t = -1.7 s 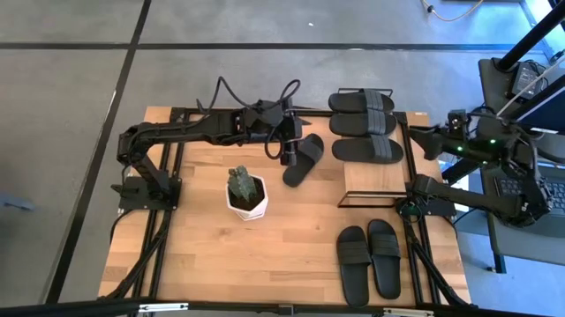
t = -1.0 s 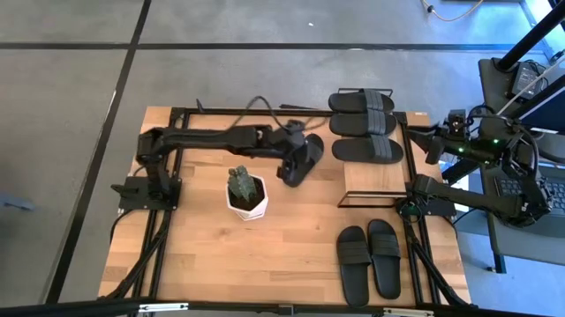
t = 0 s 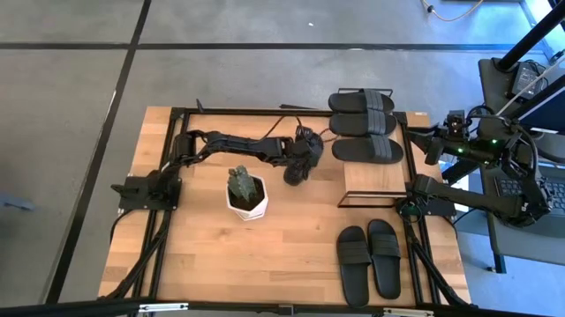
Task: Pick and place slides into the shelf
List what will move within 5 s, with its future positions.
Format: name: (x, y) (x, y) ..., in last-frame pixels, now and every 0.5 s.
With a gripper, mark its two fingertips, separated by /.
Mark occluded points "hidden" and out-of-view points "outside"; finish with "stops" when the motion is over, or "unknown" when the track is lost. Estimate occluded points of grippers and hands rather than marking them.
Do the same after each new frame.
black slide sandal: (303, 160) (303, 159) (304, 158) (303, 153) (301, 144) (314, 154) (329, 163) stops
robot's left gripper: (309, 143)/(307, 152) (307, 143)/(305, 152) (307, 147)/(307, 148) (304, 144)/(304, 144) (303, 127)/(303, 127) (319, 140)/(319, 141) (334, 150)/(334, 150) stops
robot's right gripper: (403, 133)/(406, 129) (403, 136)/(406, 132) (403, 136)/(406, 132) (403, 136)/(406, 132) (403, 136)/(406, 132) (403, 136)/(406, 132) (403, 135)/(406, 132) (403, 133)/(406, 133) (384, 139)/(386, 140) (367, 142)/(369, 143) (363, 145)/(366, 145)

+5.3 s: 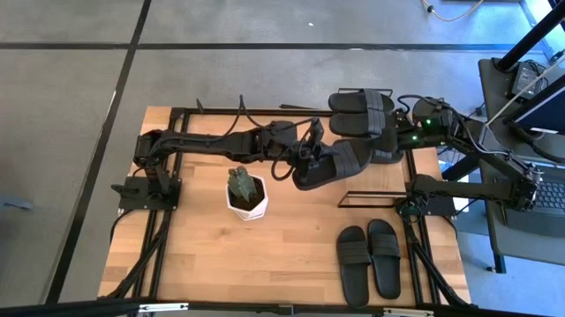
black slide sandal: (332, 165) (333, 162) (334, 163) (343, 161) (362, 159) (373, 167) (373, 177) (376, 180) (375, 182) stops
robot's left gripper: (338, 154)/(338, 154) (338, 149)/(338, 150) (339, 148)/(337, 152) (337, 136)/(334, 149) (326, 112)/(327, 128) (315, 97)/(317, 112) stops
robot's right gripper: (363, 145)/(367, 145) (360, 148)/(363, 148) (361, 148)/(362, 147) (366, 145)/(367, 145) (394, 147)/(394, 147) (404, 164)/(404, 164) (402, 172)/(403, 172) (406, 176)/(408, 177) (404, 181)/(409, 182) (403, 187)/(409, 187) (403, 189)/(409, 190)

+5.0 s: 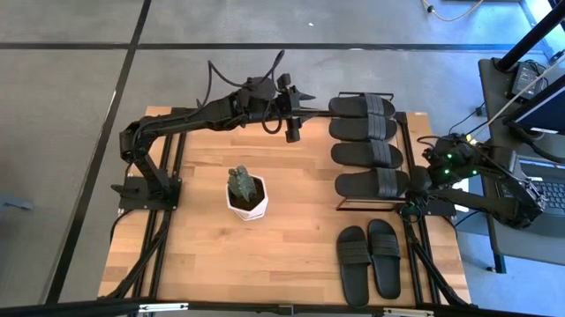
robot's left gripper: (315, 99)/(317, 114) (315, 100)/(317, 115) (316, 106)/(318, 122) (315, 112)/(317, 127) stops
robot's right gripper: (404, 188)/(409, 189) (407, 176)/(411, 170) (402, 164)/(404, 154) (410, 158)/(411, 148) (418, 153)/(422, 143) (408, 172)/(409, 163) (417, 185)/(417, 180) (418, 193)/(422, 197) (426, 200)/(427, 206) (425, 178)/(428, 171) (413, 176)/(415, 166)

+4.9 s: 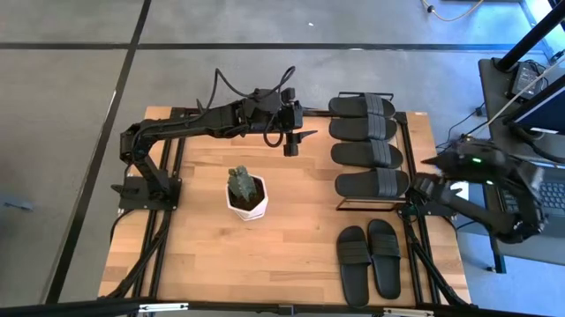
robot's left gripper: (316, 115)/(317, 130) (318, 121)/(318, 137) (318, 123)/(318, 138) (318, 123)/(318, 138) (318, 123)/(318, 138) (318, 123)/(318, 138) (318, 123)/(318, 138) (317, 123)/(318, 139) (319, 129)/(319, 144) (321, 139)/(320, 154) (321, 139)/(320, 154)
robot's right gripper: (418, 173)/(421, 163) (409, 176)/(410, 166) (410, 174)/(410, 164) (407, 180)/(407, 170) (405, 184)/(405, 175) (404, 187)/(403, 177) (405, 182)/(406, 173) (416, 159)/(421, 151) (406, 158)/(402, 146) (413, 139)/(413, 127) (416, 120)/(420, 110)

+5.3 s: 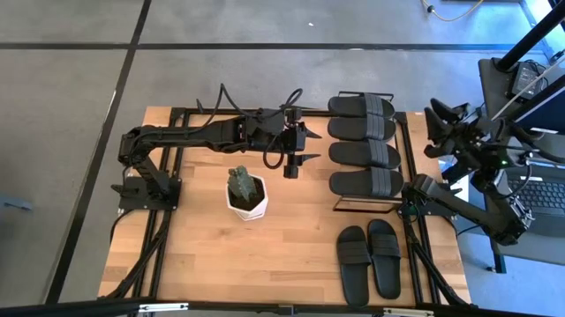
robot's left gripper: (321, 139)/(320, 154) (321, 139)/(320, 155) (321, 140)/(320, 156) (321, 142)/(320, 158) (324, 175)/(319, 191) (320, 196)/(315, 214) (299, 251)/(293, 272) (291, 269)/(290, 289) (301, 265)/(301, 282) (295, 251)/(297, 266) (305, 258)/(308, 273)
robot's right gripper: (424, 107)/(430, 99) (412, 113)/(418, 106) (410, 114)/(416, 107) (409, 115)/(414, 108) (408, 116)/(413, 109) (404, 119)/(410, 111) (403, 120)/(408, 113) (402, 121)/(407, 114) (396, 129)/(400, 122) (405, 133)/(407, 124) (412, 118)/(416, 106)

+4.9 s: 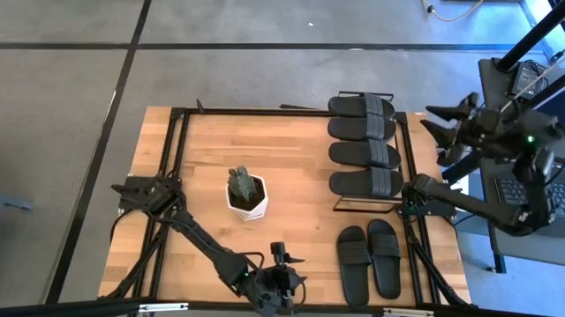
black slide sandal: (354, 266) (354, 266) (354, 266) (354, 266) (354, 266) (354, 265) (354, 264) (355, 263) (355, 263) (357, 266) (363, 276)
robot's left gripper: (305, 259)/(307, 274) (308, 252)/(311, 267) (310, 252)/(313, 267) (310, 253)/(312, 268) (310, 257)/(312, 272) (311, 254)/(313, 269) (312, 252)/(314, 266) (312, 250)/(314, 265) (312, 250)/(314, 265) (312, 250)/(314, 265) (315, 258)/(317, 273)
robot's right gripper: (419, 120)/(423, 109) (385, 106)/(387, 93) (334, 151)/(333, 135) (346, 224)/(344, 210) (356, 252)/(355, 240) (363, 267)/(361, 256) (363, 262)/(363, 252) (365, 264)/(364, 253) (363, 260)/(362, 252) (363, 256)/(363, 256) (366, 260)/(366, 260)

